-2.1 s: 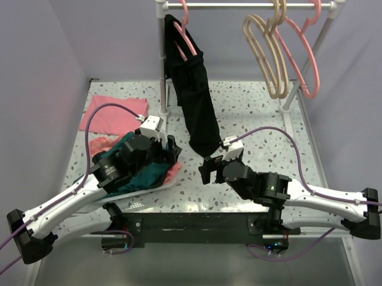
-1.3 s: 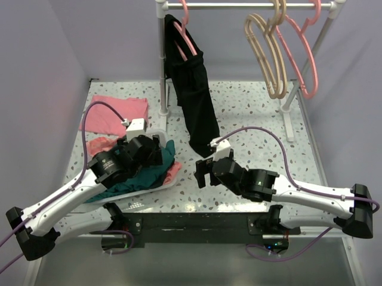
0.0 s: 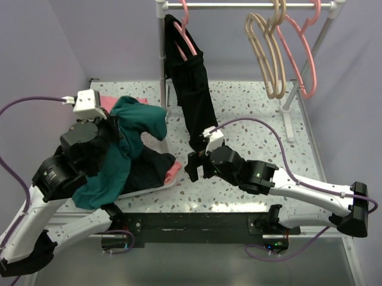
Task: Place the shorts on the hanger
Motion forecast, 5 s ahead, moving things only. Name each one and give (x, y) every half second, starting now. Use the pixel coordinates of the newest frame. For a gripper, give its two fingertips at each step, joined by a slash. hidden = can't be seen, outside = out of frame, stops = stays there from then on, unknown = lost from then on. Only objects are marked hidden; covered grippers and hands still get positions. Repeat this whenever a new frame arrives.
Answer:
teal shorts: (118, 149) (128, 126) (141, 118) (156, 113) (180, 132) (201, 177) (202, 182) (203, 182) (203, 182) (201, 182) (198, 181)
robot's left gripper: (117, 115)/(117, 115) (117, 74)/(117, 74) (129, 66)/(129, 66) (142, 61)/(142, 61) (185, 88)/(185, 88) (164, 126)/(182, 135) (172, 147)/(187, 154) (176, 148)/(195, 152) (186, 145)/(194, 146) (169, 139)/(169, 139) (167, 138)/(167, 138)
robot's right gripper: (186, 168)/(206, 158) (166, 161)/(184, 147) (165, 152)/(176, 143) (173, 150)/(173, 150) (243, 110)/(243, 110) (200, 132)/(201, 132) (194, 131)/(195, 131) (194, 128)/(194, 128) (198, 128)/(198, 128) (203, 141)/(219, 138) (208, 170)/(225, 162)

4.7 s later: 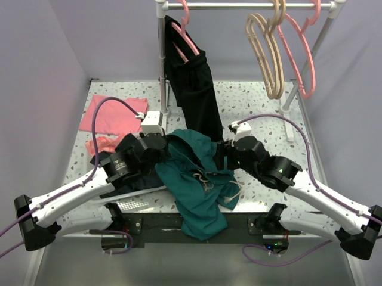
teal shorts: (198, 182) (197, 181) (196, 180) (192, 174) (204, 153) (208, 156) (209, 167) (213, 169) stops
robot's left gripper: (167, 139)/(167, 139) (167, 137)/(167, 137) (165, 135)/(165, 135) (163, 131)/(164, 131) (176, 106)/(176, 106) (179, 101)/(179, 101) (181, 153)/(181, 153) (184, 147)/(184, 147) stops
robot's right gripper: (214, 158)/(230, 153) (206, 171)/(222, 163) (213, 171)/(224, 164) (226, 162)/(229, 161) (263, 107)/(264, 107) (257, 121)/(257, 121) (236, 155)/(247, 153) (242, 82)/(263, 82) (257, 67)/(275, 67) (261, 70)/(279, 70) (264, 72)/(280, 72)

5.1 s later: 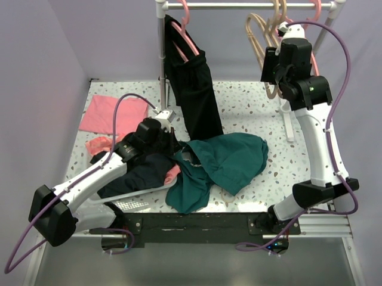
teal shorts: (214, 169) (214, 169) (214, 169) (214, 169) (212, 166) (211, 165) (210, 163) stops
beige hanger: (264, 51) (264, 50) (259, 50) (261, 77) (256, 119) (259, 138) (255, 146) (241, 160) (236, 165) (235, 166) (233, 162)
robot's left gripper: (180, 147)/(181, 147) (179, 148)/(179, 148) (177, 147)/(177, 147) (179, 144)/(179, 144) (184, 135)/(185, 135) (186, 130)/(187, 130) (182, 129)/(182, 130) (175, 128)/(176, 128) (178, 124)/(179, 124) (181, 125)/(181, 125) (191, 131)/(191, 131)
robot's right gripper: (268, 71)/(280, 71) (268, 67)/(269, 67) (263, 63)/(264, 63) (272, 85)/(273, 85) (271, 157)/(272, 157) (271, 169)/(272, 169) (269, 177)/(270, 177) (258, 179)/(258, 179) (255, 184)/(255, 184) (254, 185)/(255, 185) (255, 179)/(256, 178)

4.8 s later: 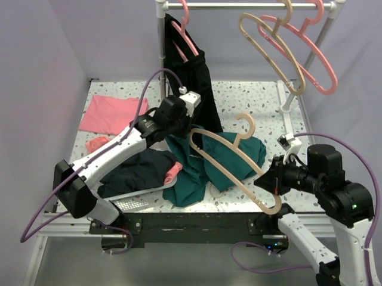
teal shorts: (209, 162) (209, 161) (207, 160) (206, 160) (203, 159) (197, 157) (191, 154) stops
beige hanger: (236, 164) (229, 159) (221, 156) (215, 157) (207, 157) (196, 154) (191, 152) (191, 152) (190, 149) (188, 148) (185, 149)
robot's left gripper: (189, 130)/(189, 130) (190, 126)/(190, 127) (177, 120)/(177, 120) (169, 121)/(169, 121) (173, 129)/(174, 130) (169, 133)/(179, 142) (183, 123)/(194, 140) (185, 122)/(197, 136) (189, 128)/(195, 132) (191, 127)/(194, 129) (186, 128)/(188, 130)
robot's right gripper: (255, 181)/(256, 181) (251, 177)/(251, 176) (242, 176)/(242, 175) (238, 177)/(239, 177) (228, 173)/(228, 172) (218, 171)/(218, 170) (213, 170)/(213, 169) (213, 169)/(213, 168) (213, 166)/(213, 165) (217, 157)/(224, 151) (220, 157)/(231, 156)

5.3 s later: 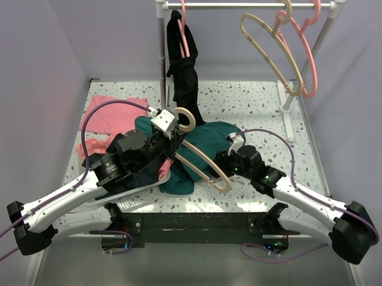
teal shorts: (191, 153) (191, 153) (191, 153) (191, 153) (192, 152) (193, 152) (194, 149) (198, 149) (210, 151) (214, 154) (211, 160)
beige hanger: (184, 150) (184, 150) (183, 151) (181, 149) (183, 143) (186, 137) (185, 135) (190, 133) (198, 130) (206, 130) (206, 135)
white laundry basket: (123, 166) (123, 166) (123, 166) (123, 166) (123, 166) (121, 165) (110, 163) stops
robot's left gripper: (185, 129)/(187, 131) (184, 128)/(186, 130) (184, 127)/(187, 129) (181, 126)/(184, 128) (180, 117)/(183, 119) (177, 112)/(181, 113) (177, 111)/(181, 113) (187, 111)/(190, 113) (197, 111)/(201, 113) (211, 108)/(215, 110) (212, 111)/(216, 113)
robot's right gripper: (206, 169)/(216, 166) (192, 180)/(205, 172) (187, 175)/(203, 168) (206, 166)/(206, 166) (222, 165)/(223, 165) (233, 162)/(234, 162) (245, 161)/(245, 161) (238, 153)/(239, 153) (249, 134)/(249, 134) (235, 136)/(249, 133) (240, 142)/(258, 130)

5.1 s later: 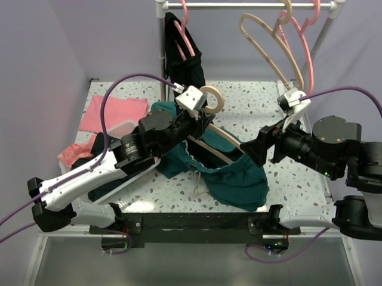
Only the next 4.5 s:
teal shorts: (210, 161) (210, 162) (211, 163) (212, 163) (223, 163) (223, 168) (223, 173) (224, 170) (224, 163) (230, 149)
beige hanger: (206, 135) (204, 135) (206, 137) (211, 138) (231, 136) (234, 139) (230, 148) (234, 145) (242, 135) (253, 117)
robot's left gripper: (211, 111)/(215, 114) (207, 112)/(210, 115) (210, 114)/(213, 117) (218, 118)/(221, 120) (233, 115)/(245, 128) (215, 91)/(237, 105) (231, 71)/(253, 80) (215, 83)/(236, 87) (183, 84)/(205, 85) (177, 85)/(199, 85)
robot's right gripper: (240, 144)/(258, 131) (239, 162)/(254, 148) (235, 172)/(247, 160) (246, 168)/(247, 166) (263, 170)/(265, 169) (266, 175)/(268, 174) (262, 183)/(264, 181) (263, 183)/(265, 181) (266, 174)/(268, 173) (269, 152)/(272, 152)

